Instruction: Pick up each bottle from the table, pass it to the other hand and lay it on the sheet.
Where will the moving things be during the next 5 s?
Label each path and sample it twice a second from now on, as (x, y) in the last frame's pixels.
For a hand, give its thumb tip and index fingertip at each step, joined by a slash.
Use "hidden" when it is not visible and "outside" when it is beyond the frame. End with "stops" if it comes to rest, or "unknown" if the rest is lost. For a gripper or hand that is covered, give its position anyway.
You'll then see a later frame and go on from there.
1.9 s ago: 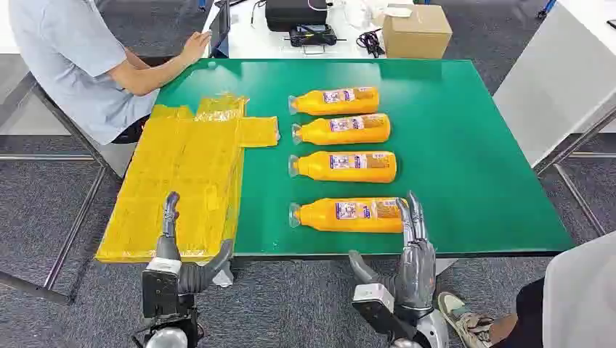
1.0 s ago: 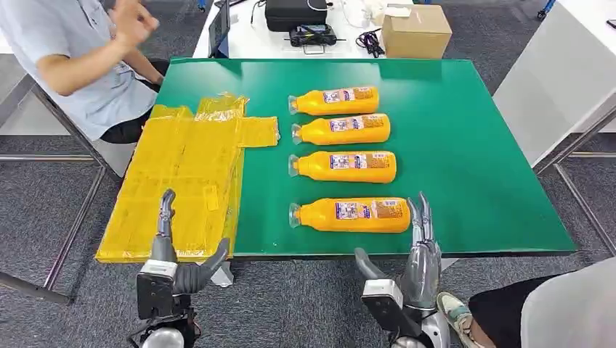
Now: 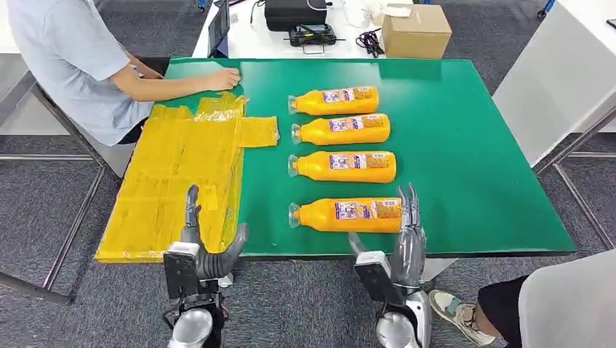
orange juice bottle: (351, 214) (351, 214) (351, 214) (351, 214) (348, 213) (347, 215) (346, 213) (346, 211) (346, 206) (347, 200) (344, 195)
left robot hand: (244, 225)/(195, 186) (251, 228)/(203, 189) (259, 231)/(210, 191) (267, 235)/(218, 193) (276, 238)/(230, 195) (280, 240)/(235, 196) (282, 241)/(238, 196) (284, 243)/(240, 197) (287, 246)/(246, 197) (291, 245)/(250, 196) (286, 236)/(243, 191)
right robot hand: (351, 234)/(399, 187) (354, 237)/(396, 190) (356, 241)/(393, 193) (358, 244)/(390, 195) (354, 242)/(382, 195) (352, 243)/(366, 193) (350, 238)/(360, 188) (348, 232)/(358, 183) (347, 226)/(355, 180) (350, 217)/(353, 182) (352, 214)/(354, 180)
human hand on the right: outside outside outside (611, 74)/(584, 59) (614, 62)/(591, 49) (615, 51)/(596, 37) (603, 53)/(583, 40) (589, 58)/(566, 46) (589, 64)/(568, 52) (605, 55)/(580, 59) outside

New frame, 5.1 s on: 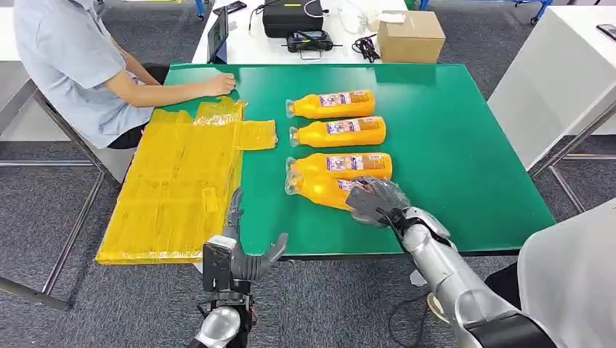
orange juice bottle: (344, 194) (325, 188) (307, 181) (281, 193) (268, 194) (257, 190) (243, 190) (233, 186) (228, 186) (222, 187) (207, 190)
left robot hand: (285, 235)/(241, 189) (291, 234)/(251, 192) (297, 233)/(262, 195) (286, 217)/(244, 186) (291, 216)/(249, 186) (281, 207)/(241, 180) (277, 205)/(238, 178) (267, 197)/(228, 174) (258, 190)/(220, 170) (247, 186)/(210, 172) (216, 202)/(192, 174)
right robot hand: (352, 213)/(354, 180) (333, 211)/(338, 175) (315, 208)/(322, 169) (295, 221)/(293, 179) (293, 226)/(291, 179) (282, 218)/(283, 174) (275, 221)/(272, 174) (264, 220)/(263, 172) (259, 219)/(259, 172) (265, 225)/(266, 166) (294, 233)/(306, 172)
human hand on the right: outside outside outside outside outside outside outside outside outside (607, 141)/(603, 121) (557, 121)/(543, 107)

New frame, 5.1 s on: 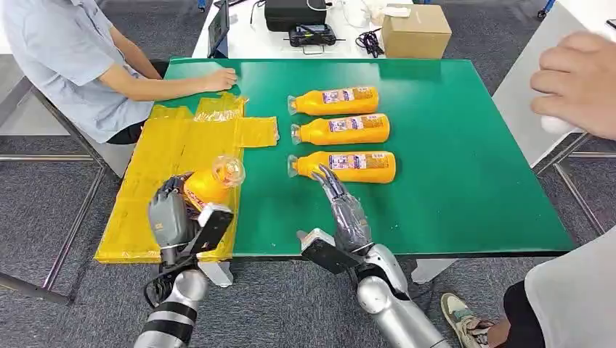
orange juice bottle: (204, 190) (199, 198) (214, 214) (219, 214) (220, 208) stops
orange juice bottle: (345, 166) (345, 166) (345, 166) (345, 166) (345, 166) (345, 166) (345, 166) (345, 166) (345, 166) (346, 169) (359, 186)
left robot hand: (211, 205)/(190, 174) (217, 208)/(200, 175) (227, 227)/(227, 191) (231, 231)/(235, 193) (235, 229)/(239, 181) (235, 223)/(239, 182) (238, 224)/(236, 180) (244, 226)/(237, 177) (263, 224)/(255, 172) (268, 227)/(247, 170) (276, 234)/(243, 175)
right robot hand: (298, 234)/(313, 173) (303, 236)/(320, 176) (296, 239)/(314, 178) (293, 241)/(308, 179) (291, 239)/(307, 178) (293, 239)/(308, 179) (298, 243)/(314, 182) (302, 247)/(320, 186) (319, 247)/(350, 188) (354, 230)/(392, 183) (380, 227)/(410, 180)
human hand on the left: (229, 70)/(237, 75) (230, 71)/(238, 76) (231, 71)/(239, 76) (232, 73)/(240, 78) (231, 76)/(239, 81) (230, 78)/(238, 83) (229, 76)/(237, 81) (229, 72)/(237, 77) (235, 80)/(243, 85) (273, 141)/(284, 145) (291, 169)/(302, 170)
human hand on the right: (549, 117)/(532, 105) (529, 118)/(513, 111) (508, 133)/(490, 128) (501, 146)/(483, 143) (494, 151)/(475, 151) (496, 133)/(481, 130) (542, 113)/(526, 105) (611, 103)/(601, 92) outside outside outside

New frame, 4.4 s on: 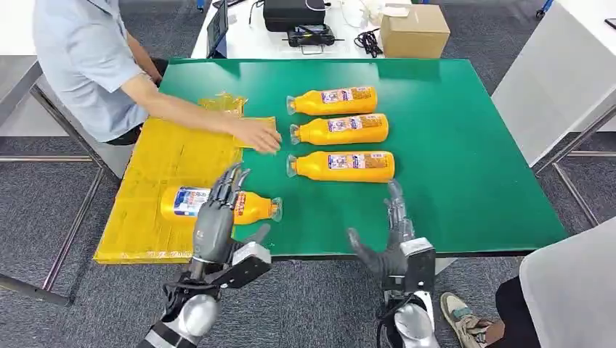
orange juice bottle: (219, 206) (219, 206) (219, 206) (211, 166) (203, 107) stops
orange juice bottle: (345, 166) (358, 184) (371, 202) (372, 203) (372, 203) (372, 203) (372, 201) (374, 193) (374, 190) (375, 188) (374, 184)
left robot hand: (267, 226)/(247, 169) (275, 233)/(244, 174) (283, 239)/(240, 180) (295, 237)/(257, 182) (302, 232)/(265, 176) (307, 231)/(270, 175) (310, 233)/(276, 176) (313, 233)/(279, 176) (314, 233)/(281, 175) (315, 232)/(280, 173) (305, 233)/(272, 187)
right robot hand: (350, 231)/(390, 184) (377, 227)/(408, 180) (403, 224)/(425, 177) (392, 224)/(418, 177) (373, 223)/(396, 176) (366, 221)/(388, 176) (368, 219)/(389, 177) (375, 214)/(390, 177) (383, 211)/(390, 177) (388, 211)/(391, 175) (382, 212)/(391, 179)
human hand on the left: (270, 137)/(281, 141) (289, 165)/(300, 167) (307, 192)/(319, 192) (222, 157)/(227, 170) (214, 85)/(221, 94) (222, 66)/(230, 70) (228, 67)/(236, 70) stops

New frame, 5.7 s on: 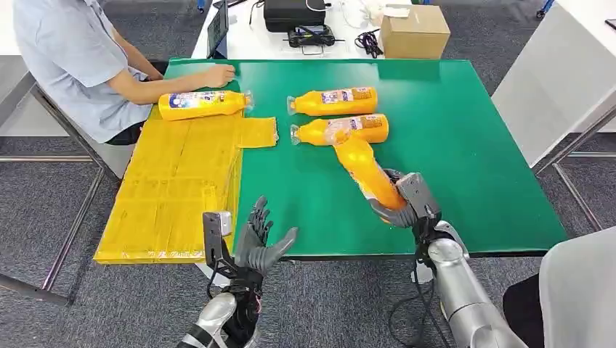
orange juice bottle: (370, 176) (348, 169) (314, 167) (301, 167) (293, 169) (286, 170) (293, 170) (314, 162) (309, 171) (295, 177) (288, 180)
left robot hand: (295, 229)/(264, 198) (293, 222)/(259, 189) (283, 206)/(244, 178) (280, 199)/(239, 174) (278, 195)/(238, 172) (276, 191)/(236, 169) (280, 194)/(240, 168) (291, 210)/(255, 175) (294, 211)/(259, 178) (290, 204)/(252, 174) (289, 199)/(248, 171)
right robot hand: (371, 202)/(384, 170) (352, 199)/(365, 166) (321, 198)/(331, 161) (309, 199)/(318, 162) (301, 201)/(310, 163) (294, 203)/(303, 164) (301, 202)/(310, 164) (321, 197)/(331, 160) (321, 202)/(329, 163) (313, 207)/(317, 166) (306, 209)/(310, 169)

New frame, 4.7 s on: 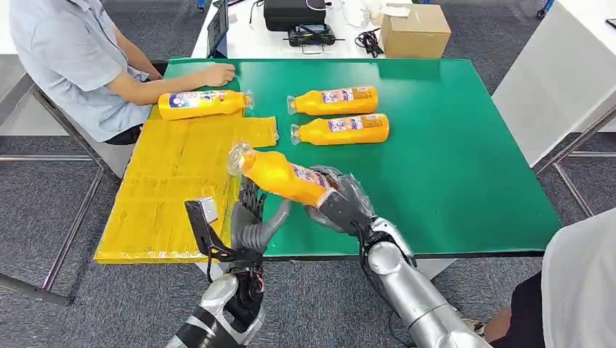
orange juice bottle: (289, 180) (287, 180) (284, 181) (277, 179) (267, 178) (257, 178) (250, 180) (248, 181) (228, 180) (200, 181) (198, 189)
left robot hand: (288, 200)/(248, 171) (289, 199)/(248, 171) (289, 196)/(247, 171) (286, 194)/(245, 169) (282, 192)/(244, 166) (273, 186)/(239, 159) (259, 173)/(228, 147) (255, 170)/(229, 147) (245, 169)/(212, 154) (223, 176)/(195, 151) (221, 192)/(209, 158)
right robot hand: (308, 209)/(311, 168) (305, 209)/(310, 169) (303, 210)/(307, 170) (299, 209)/(302, 168) (294, 207)/(294, 164) (288, 207)/(286, 163) (281, 208)/(280, 165) (279, 215)/(280, 155) (301, 209)/(315, 147) (325, 205)/(350, 147) (335, 204)/(367, 147)
human hand on the right: outside outside outside outside outside outside outside outside (578, 87)/(566, 63) (560, 87)/(547, 69) (544, 97)/(529, 85)

